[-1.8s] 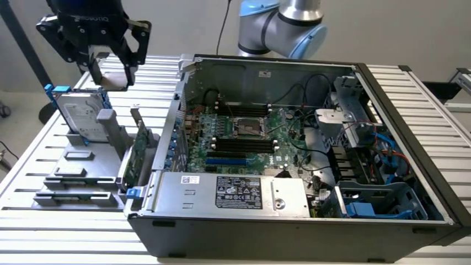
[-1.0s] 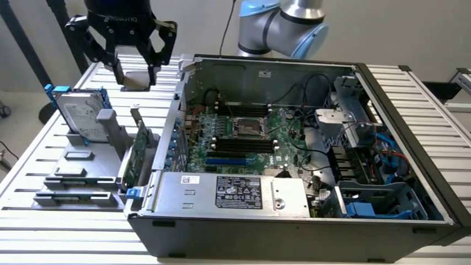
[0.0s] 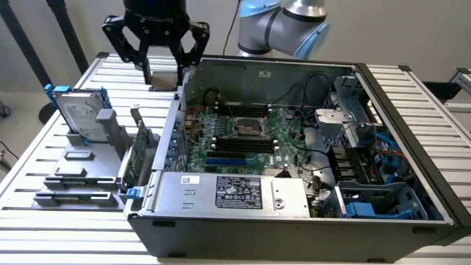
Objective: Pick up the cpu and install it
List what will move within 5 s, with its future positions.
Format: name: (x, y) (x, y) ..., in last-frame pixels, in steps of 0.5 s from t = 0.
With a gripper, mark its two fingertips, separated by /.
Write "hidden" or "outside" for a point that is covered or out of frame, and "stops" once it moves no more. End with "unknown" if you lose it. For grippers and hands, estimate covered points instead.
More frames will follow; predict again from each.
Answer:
square silver CPU chip: (164, 82) (177, 80) (190, 79) (199, 79) (208, 80) (219, 83) (225, 86) (232, 89) (238, 91) (242, 92) (245, 92)
gripper: (180, 82)/(151, 81) (193, 81)/(166, 80) (204, 80)/(178, 79) (213, 80)/(187, 79) (222, 82)/(197, 81) (231, 85)/(208, 84) (239, 89)/(216, 88) (246, 93)/(223, 92) (249, 94)/(227, 92) (253, 94)/(232, 92) (257, 95)/(236, 93)

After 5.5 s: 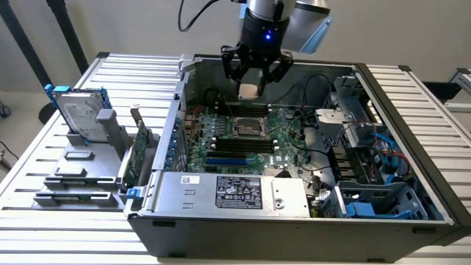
square silver CPU chip: (248, 92) (249, 93) (250, 96) (251, 99) (252, 101) (252, 103) (252, 106) stops
gripper: (258, 95)/(238, 94) (259, 97)/(239, 96) (260, 99)/(240, 98) (260, 102)/(241, 100) (261, 104)/(242, 103) (261, 106)/(243, 104) (261, 109)/(243, 107) stops

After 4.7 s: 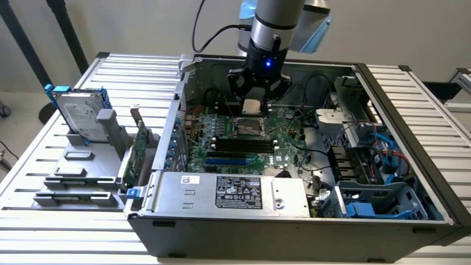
gripper: (261, 111)/(242, 109) (261, 112)/(242, 110) (261, 113)/(243, 111) (261, 115)/(243, 111) (262, 116)/(244, 111) (262, 116)/(245, 111) (263, 117)/(246, 111) (263, 118)/(247, 111) stops

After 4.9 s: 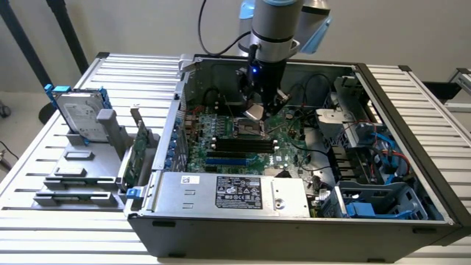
gripper: (264, 121)/(250, 111) (264, 122)/(251, 111) (264, 122)/(252, 111) (262, 123)/(251, 111) (259, 123)/(249, 111) (257, 124)/(249, 111) (257, 126)/(249, 113) (257, 127)/(250, 114) stops

